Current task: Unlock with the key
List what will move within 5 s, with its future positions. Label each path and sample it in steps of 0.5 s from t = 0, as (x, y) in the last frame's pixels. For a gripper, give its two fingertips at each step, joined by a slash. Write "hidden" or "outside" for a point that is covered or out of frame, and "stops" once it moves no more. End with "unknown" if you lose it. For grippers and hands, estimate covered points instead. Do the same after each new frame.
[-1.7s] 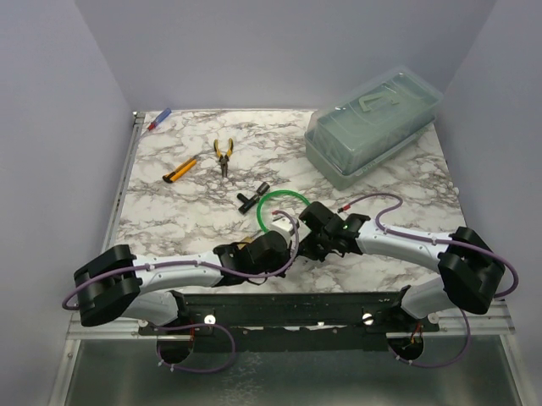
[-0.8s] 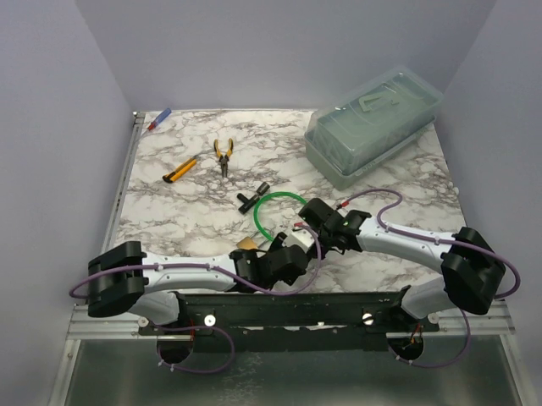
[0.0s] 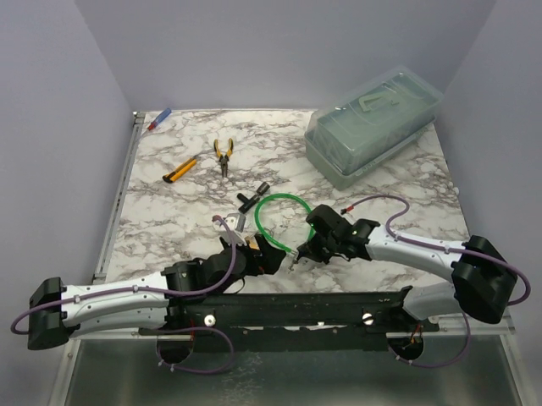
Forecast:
green cable lock: (284, 223) (284, 225) (288, 222) (293, 217) (288, 221) (282, 213) (274, 197) (261, 183) (224, 179) (229, 183) (234, 182)
robot's left gripper: (260, 251)/(284, 252) (267, 246)/(286, 238) (280, 246)/(293, 240) (294, 239)/(295, 239) (289, 240)/(290, 240) (282, 235)/(283, 234) (264, 217)/(264, 216) (224, 196)/(225, 196) (210, 202)/(211, 201) (218, 210)/(219, 210) (210, 215)/(221, 200)
robot's right gripper: (301, 250)/(304, 253) (303, 249)/(306, 252) (304, 248)/(307, 251) (306, 248)/(309, 251) (305, 249)/(308, 252) (308, 254)/(310, 257) (312, 228)/(315, 230) (312, 197)/(316, 198) (320, 197)/(320, 197) (313, 212)/(315, 212) (300, 213)/(310, 214)

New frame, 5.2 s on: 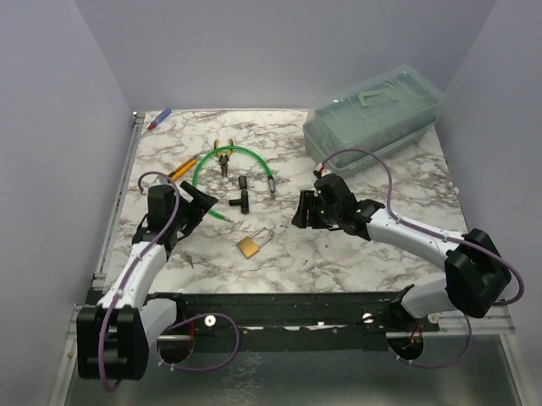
brass padlock: (254, 243) (254, 243) (254, 243) (254, 243) (258, 244) (259, 244) (263, 243) (281, 235) (283, 230) stops
robot's left gripper: (201, 217)/(215, 199) (187, 234)/(203, 214) (220, 241)/(236, 231) (236, 248)/(253, 240) (243, 244)/(262, 236) (241, 248)/(258, 242) (250, 245)/(259, 240) (270, 242)/(282, 229) (274, 237)/(294, 216) (198, 260)/(217, 238) (179, 260)/(193, 241)
robot's right gripper: (294, 221)/(309, 220) (275, 225)/(302, 224) (275, 236)/(299, 236) (284, 238)/(309, 238) (292, 239)/(317, 240) (298, 239)/(324, 240) (303, 235)/(329, 236) (312, 236)/(339, 237) (318, 233)/(345, 235) (316, 230)/(343, 232) (314, 235)/(341, 237)

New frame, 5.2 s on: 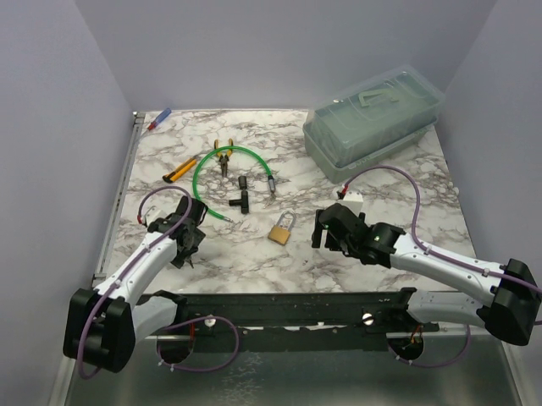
small silver keys: (188, 259) (188, 259) (213, 254) (242, 261) (252, 263) (259, 256) (266, 249) (269, 249) (269, 249) (271, 248) (277, 249)
robot's left gripper: (181, 258)/(194, 242) (184, 256)/(188, 252) (205, 247)/(205, 247) (243, 256)/(243, 256) (251, 258)/(251, 258) (256, 254)/(256, 254) (263, 250)/(263, 250) (266, 250)/(266, 250) (267, 250)/(267, 250) (266, 249)/(267, 249) (262, 246)/(274, 250)
robot's right gripper: (314, 236)/(340, 237) (314, 236)/(340, 237) (314, 236)/(340, 238) (312, 235)/(339, 237) (310, 237)/(336, 239) (291, 234)/(314, 237) (274, 233)/(290, 234) (271, 237)/(282, 236) (271, 239)/(277, 239) (272, 240)/(272, 240) (281, 234)/(281, 234)

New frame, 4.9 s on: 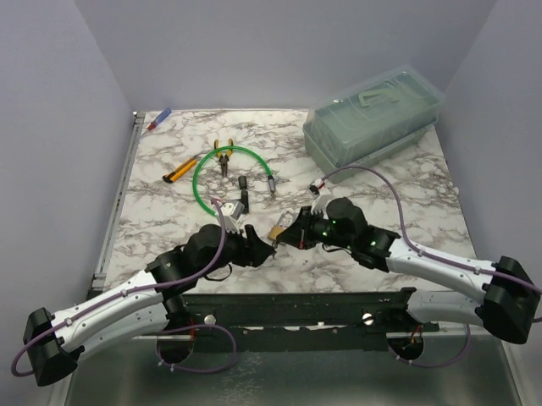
small silver keys: (275, 249) (282, 250) (283, 253) (284, 255) (283, 255) (283, 253) (279, 251) (269, 246) (253, 238) (241, 238) (233, 236)
robot's left gripper: (259, 245)/(273, 249) (274, 246)/(281, 255) (284, 246)/(287, 252) (286, 247)/(288, 252) (285, 248)/(289, 255) (287, 252)/(287, 252) (282, 249)/(282, 249) (266, 245)/(266, 245) (252, 240)/(252, 240) (236, 237)/(236, 237) (232, 239)/(232, 239)
robot's right gripper: (278, 237)/(278, 237) (287, 237)/(287, 237) (288, 243)/(288, 243) (288, 242)/(288, 242) (288, 242)/(288, 242) (286, 242)/(286, 241) (282, 240)/(292, 228) (283, 216)/(306, 213) (278, 217)/(308, 224) (276, 233)/(305, 238) (272, 231)/(299, 237)

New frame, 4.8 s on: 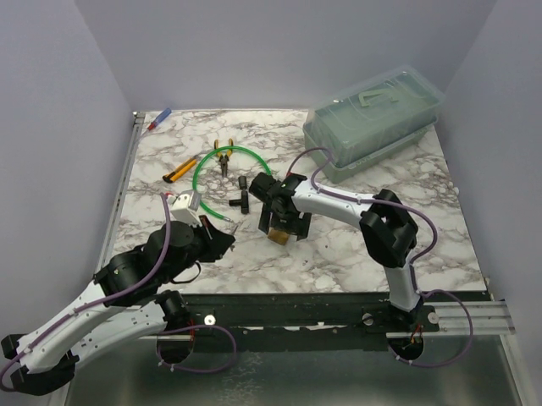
brass padlock: (282, 229) (282, 229) (282, 229) (282, 231) (282, 231) (288, 224) (302, 206) (298, 204) (296, 205) (298, 207) (304, 212)
small silver keys: (234, 236) (232, 235) (232, 235) (233, 235) (234, 235) (240, 234) (258, 235) (274, 234) (281, 233) stops
robot's left gripper: (233, 238)/(233, 238) (231, 239)/(231, 239) (231, 239)/(231, 239) (231, 239)/(231, 239) (232, 239)/(232, 239) (236, 237)/(236, 237) (257, 238)/(257, 238) (273, 236)/(273, 236) (281, 235)/(281, 235) stops
robot's right gripper: (270, 232)/(299, 238) (271, 228)/(297, 235) (271, 231)/(293, 237) (274, 231)/(290, 236) (273, 232)/(289, 237) (279, 222)/(295, 227) (294, 200)/(308, 210) (289, 199)/(301, 210) (286, 201)/(299, 212) (288, 203)/(300, 213) (295, 208)/(307, 219)

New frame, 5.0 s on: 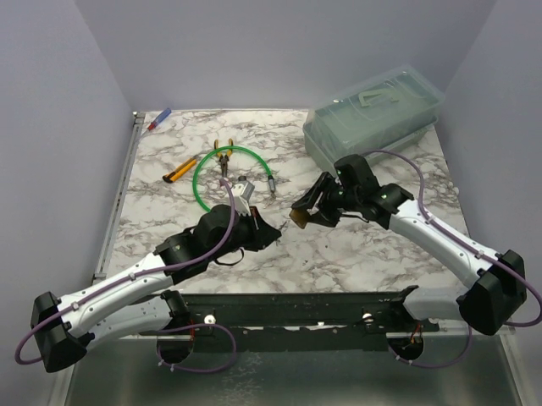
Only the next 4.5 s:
brass padlock: (304, 212) (312, 214) (317, 216) (318, 216) (318, 216) (318, 216) (319, 215) (322, 215) stops
small silver keys: (281, 230) (291, 232) (299, 232) (301, 231) (303, 230) (303, 230) stops
robot's left gripper: (279, 233)/(279, 233) (290, 234)/(290, 234) (297, 235)/(297, 235) (300, 234)/(300, 234) (301, 233)/(301, 233) stops
robot's right gripper: (295, 208)/(307, 218) (306, 208)/(318, 220) (310, 210)/(321, 222) (310, 210)/(321, 222) (310, 210)/(321, 222) (310, 210)/(321, 222) (312, 209)/(323, 221) (316, 208)/(328, 220) stops

